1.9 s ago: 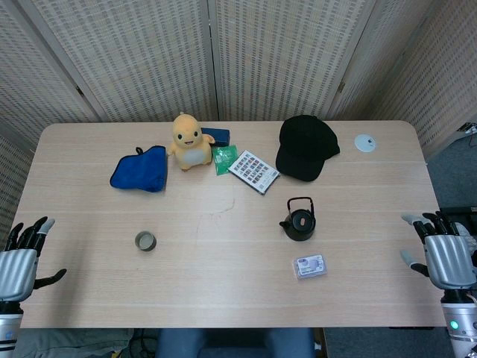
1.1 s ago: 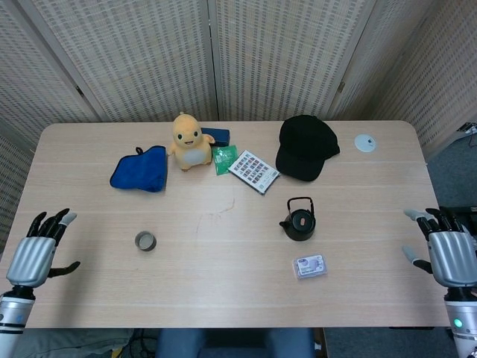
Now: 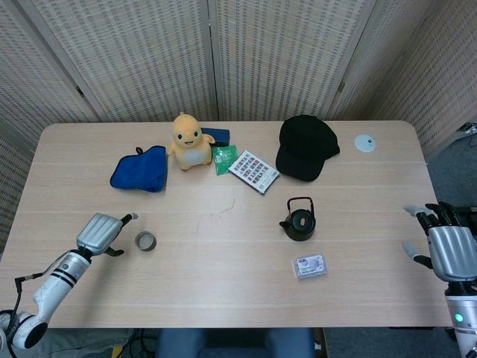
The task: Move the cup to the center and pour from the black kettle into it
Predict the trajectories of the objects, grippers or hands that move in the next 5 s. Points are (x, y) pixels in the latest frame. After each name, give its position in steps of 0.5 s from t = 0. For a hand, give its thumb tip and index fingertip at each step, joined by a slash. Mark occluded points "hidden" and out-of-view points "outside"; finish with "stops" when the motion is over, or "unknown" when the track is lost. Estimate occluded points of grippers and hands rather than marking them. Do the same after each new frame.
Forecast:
small dark cup: (145, 241) (145, 241) (146, 240) (146, 239) (151, 239) (176, 236) (199, 232) (213, 230) (225, 230) (231, 229) (232, 228)
left robot hand: (124, 252)/(137, 216) (138, 254)/(150, 223) (142, 251)/(153, 226) (144, 251)/(153, 227) (148, 249)/(158, 227) (172, 246)/(184, 225) (195, 242)/(209, 222) (209, 239)/(222, 219) (221, 239)/(234, 220) (227, 238)/(242, 217) (214, 228)/(229, 201)
right robot hand: (404, 242)/(404, 207) (407, 245)/(407, 210) (410, 247)/(411, 210) (413, 248)/(414, 213) (414, 249)/(415, 213) (414, 251)/(415, 216) (417, 253)/(418, 216) (421, 254)/(424, 217) (424, 256)/(428, 219) (426, 256)/(430, 219) (422, 255)/(426, 218)

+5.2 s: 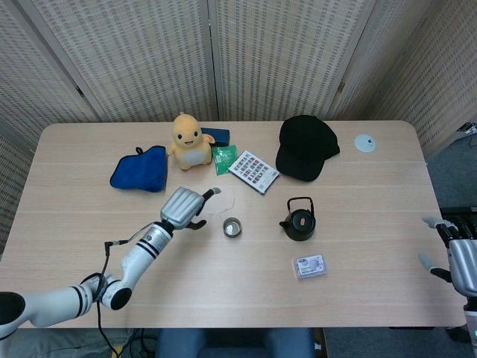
left robot hand: (206, 222)/(220, 191) (141, 222)/(145, 186) (119, 237)/(120, 202) (113, 245)/(114, 210) (113, 244)/(113, 209) (113, 243)/(114, 209) (114, 245)/(115, 210) (113, 245)/(113, 211) (109, 244)/(108, 210) stops
right robot hand: (420, 254)/(423, 218) (405, 251)/(405, 217) (375, 244)/(368, 210) (332, 234)/(316, 195) (309, 222)/(295, 185) (301, 214)/(290, 182) (301, 215)/(291, 185) (297, 216)/(287, 185) (305, 235)/(288, 204) (318, 248)/(300, 218) (325, 252)/(304, 222)

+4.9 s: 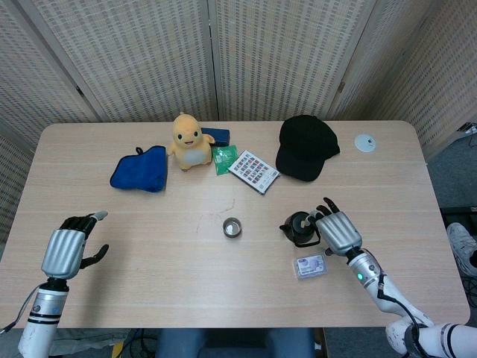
black kettle: (300, 229) (299, 227) (296, 219) (289, 213) (287, 213) (287, 213) (287, 213) (287, 213) (287, 213) (286, 214) (287, 217)
left robot hand: (107, 245)/(107, 213) (107, 245)/(107, 213) (108, 245)/(107, 213) (107, 245)/(106, 213) (105, 246)/(104, 214) (104, 248)/(102, 215) (109, 254)/(101, 216) stops
right robot hand: (326, 253)/(304, 224) (320, 247)/(303, 215) (320, 234)/(303, 203) (314, 228)/(296, 197) (311, 232)/(293, 202) (303, 237)/(288, 210) (298, 238)/(288, 214) (288, 237)/(291, 212) (287, 237)/(290, 212) (287, 240)/(289, 216) (289, 245)/(290, 220)

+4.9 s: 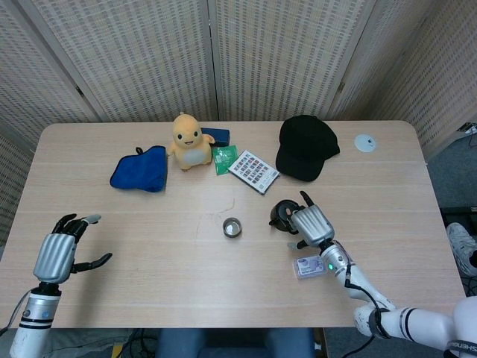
black kettle: (287, 216) (288, 218) (289, 220) (290, 221) (288, 222) (291, 226) (294, 228) (294, 228) (286, 223) (269, 216) (254, 209)
left robot hand: (112, 254)/(101, 216) (112, 253)/(101, 216) (112, 253)/(101, 216) (110, 252)/(98, 216) (107, 252)/(95, 216) (107, 253)/(97, 216) (103, 252)/(98, 216) (103, 254)/(98, 217) (102, 254)/(96, 217) (103, 255)/(97, 218) (106, 255)/(100, 218)
right robot hand: (288, 244)/(289, 219) (292, 249)/(292, 224) (300, 253)/(296, 227) (302, 251)/(297, 225) (293, 242)/(290, 222) (284, 238)/(288, 222) (281, 234)/(289, 221) (282, 226)/(290, 220) (274, 220)/(282, 216) (254, 216)/(261, 210) (241, 212)/(244, 205)

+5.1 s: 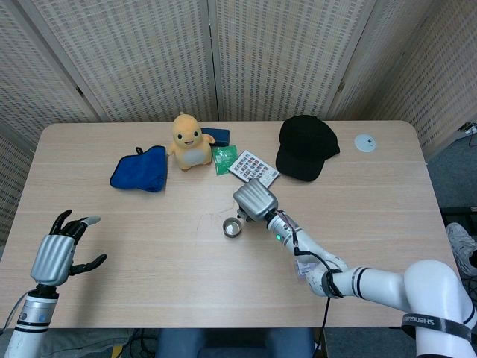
left robot hand: (107, 255)/(101, 219) (109, 258)/(103, 222) (113, 261)/(105, 223) (113, 261)/(105, 224) (112, 261)/(104, 225) (112, 262)/(105, 225) (112, 262)/(104, 225) (112, 263)/(104, 225) stops
right robot hand: (238, 211)/(241, 204) (233, 214)/(233, 204) (232, 218)/(232, 206) (232, 220)/(231, 208) (232, 220)/(231, 208) (233, 221)/(232, 209) (233, 221)/(232, 209) (234, 222)/(233, 210) (234, 222)/(233, 210) (233, 222)/(232, 210) (232, 218)/(234, 208)

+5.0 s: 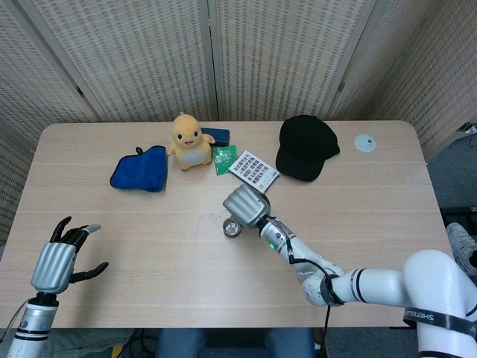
black kettle: (253, 207) (276, 211) (291, 216) (294, 218) (297, 221) (296, 223) stops
left robot hand: (108, 263)/(101, 226) (113, 264)/(105, 228) (116, 264)/(109, 229) stops
right robot hand: (232, 218)/(234, 208) (259, 211)/(265, 205) (279, 214)/(285, 210) (281, 222)/(291, 212) (283, 228)/(294, 216) (285, 232)/(294, 219) (288, 234)/(296, 221) (288, 236)/(295, 222) (293, 236)/(294, 222) (294, 235)/(294, 219) (298, 235)/(291, 211)

